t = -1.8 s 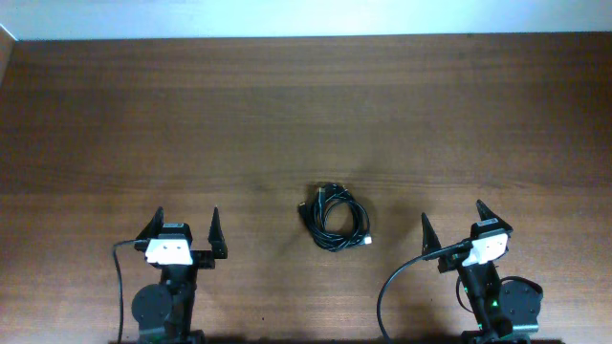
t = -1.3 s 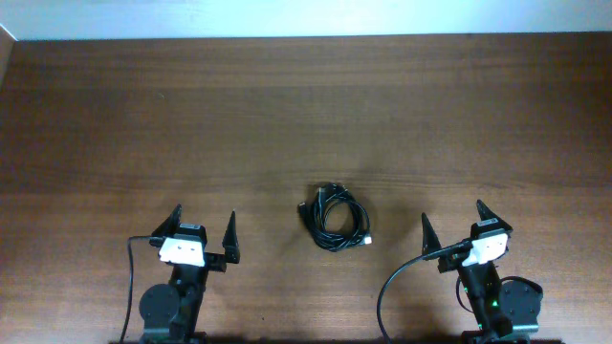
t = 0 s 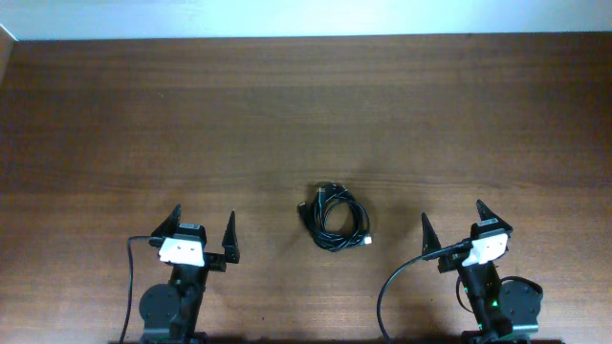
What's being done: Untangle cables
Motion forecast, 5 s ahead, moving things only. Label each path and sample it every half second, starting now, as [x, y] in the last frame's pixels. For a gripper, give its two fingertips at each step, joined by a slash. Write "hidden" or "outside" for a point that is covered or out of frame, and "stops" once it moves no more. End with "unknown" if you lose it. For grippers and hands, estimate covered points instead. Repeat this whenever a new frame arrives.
robot's left gripper: [183, 206]/[233, 213] [184, 209]/[234, 216] [193, 203]/[240, 210] [235, 192]/[277, 206] [260, 195]/[296, 221] [273, 201]/[305, 227] [283, 196]/[313, 224] [297, 193]/[323, 222] [298, 191]/[325, 220] [287, 187]/[319, 212] [280, 185]/[314, 207]

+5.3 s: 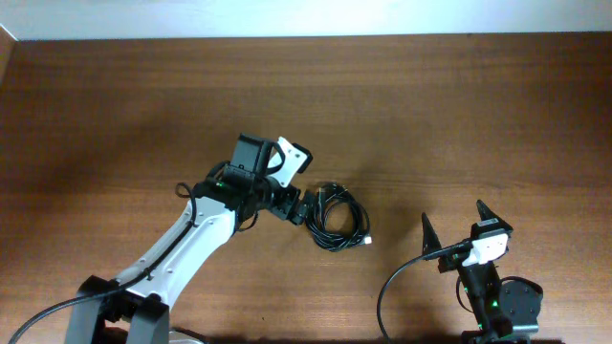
tangled black cable bundle: [335, 218] [335, 218] [335, 218] [335, 218] [335, 218] [335, 218] [335, 218] [335, 218] [334, 223] [349, 215] [338, 194]
robot's left gripper: [283, 182]/[317, 204] [285, 176]/[320, 199] [288, 189]/[321, 203] [307, 212]/[346, 226] [291, 215]/[333, 224] [290, 216]/[332, 225] [287, 219]/[331, 225] [290, 239]/[334, 228] [307, 235]/[315, 232] [326, 192]/[327, 192] [332, 193]/[333, 193]

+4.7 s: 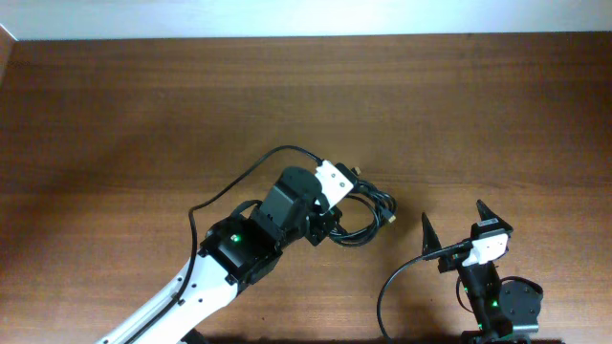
tangled black cable bundle: [360, 209] [324, 185] [306, 175] [315, 169] [334, 160] [323, 152] [338, 161] [359, 184] [379, 197] [357, 196] [327, 194]
robot's left gripper: [333, 193]/[334, 194] [293, 185]/[294, 185] [292, 186]/[293, 186] [275, 187]/[275, 186] [320, 183]/[320, 183] [304, 166]/[304, 166] [323, 179]/[323, 179] [337, 193]/[337, 192] [311, 182]/[318, 182] [312, 189]/[339, 215] [332, 210]/[332, 210]
robot's right gripper: [425, 214]/[474, 202] [419, 216]/[459, 206] [397, 219]/[426, 218] [348, 201]/[374, 207] [345, 196]/[377, 202] [359, 191]/[394, 200] [347, 193]/[382, 198] [394, 198]/[428, 214] [407, 208]/[408, 208] [381, 191]/[381, 192] [354, 191]/[354, 191]

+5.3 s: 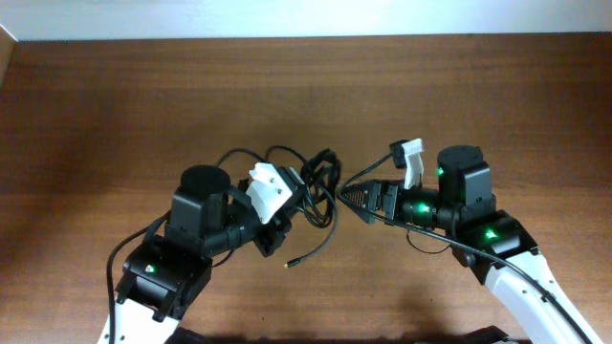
tangled black cable bundle: [312, 194] [308, 193] [319, 197] [318, 201] [320, 198] [324, 189] [328, 180] [345, 197] [343, 196] [339, 182] [352, 186]
robot's left gripper: [308, 200]/[308, 200] [311, 194]/[311, 194] [319, 196]/[319, 196] [263, 188]/[263, 188] [288, 179]/[288, 179] [323, 186]/[323, 186] [313, 179]/[313, 179] [333, 204]/[333, 204] [320, 196]/[320, 197] [296, 169]/[296, 169] [300, 183]/[300, 183]
robot's right gripper: [340, 193]/[364, 192] [325, 236]/[327, 204] [327, 214]/[327, 214] [373, 202]/[373, 202] [330, 204]/[347, 195] [366, 202]/[392, 207] [370, 199]/[394, 198] [358, 212]/[380, 201] [372, 198]/[373, 198] [355, 211]/[355, 210] [387, 190]/[387, 189]

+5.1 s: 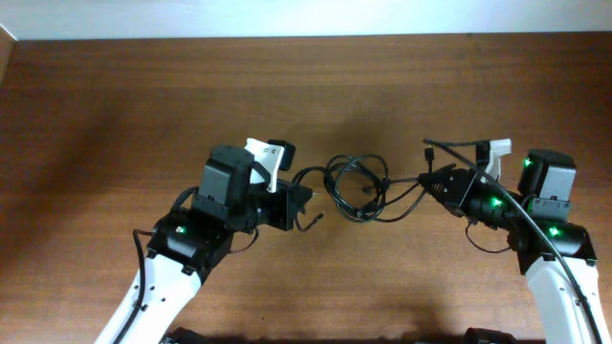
tangled black cable bundle: [358, 189] [354, 191] [364, 204] [371, 207] [360, 190] [345, 168] [368, 188] [370, 191] [375, 191] [351, 200] [321, 200]
robot's left gripper: [308, 192]/[308, 192] [336, 186]/[336, 186] [350, 211]/[350, 211] [350, 211]/[350, 211] [326, 173]/[326, 173] [307, 156]/[307, 156] [351, 182]/[351, 182] [345, 173]/[345, 173] [353, 181]/[353, 181] [348, 185]/[348, 185] [253, 189]/[298, 199]
robot's right gripper: [420, 178]/[420, 179] [399, 210]/[418, 197] [404, 189]/[413, 184] [410, 179]/[421, 190] [409, 186]/[409, 186] [399, 189]/[410, 204] [401, 187]/[421, 195] [413, 190]/[444, 201] [393, 165]/[418, 147] [401, 183]/[418, 191] [400, 184]/[416, 191]

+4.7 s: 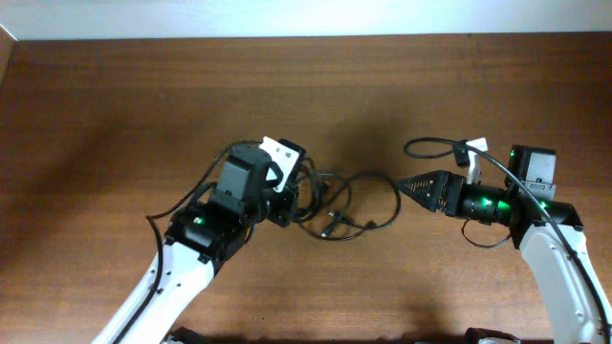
tangled black cable bundle: [330, 202] [316, 199] [316, 199] [316, 199] [340, 198] [381, 255] [369, 242] [348, 197] [399, 199] [408, 216] [328, 235]
robot's left gripper: [297, 183]/[300, 185] [198, 205]/[245, 197] [297, 182]/[320, 184] [256, 201]/[292, 196] [312, 160]/[312, 160] [372, 218]/[372, 218] [371, 226]/[371, 226] [315, 180]/[315, 180] [378, 187]/[378, 187] [322, 195]/[322, 195] [286, 184]/[334, 197]
robot's right gripper: [400, 184]/[415, 191] [400, 184]/[416, 190] [401, 183]/[418, 190] [401, 183]/[419, 190] [400, 188]/[405, 192] [394, 227]/[409, 193] [402, 194]/[402, 194] [396, 189]/[420, 186] [403, 197]/[437, 203] [457, 210]/[489, 236] [470, 216]/[484, 226]

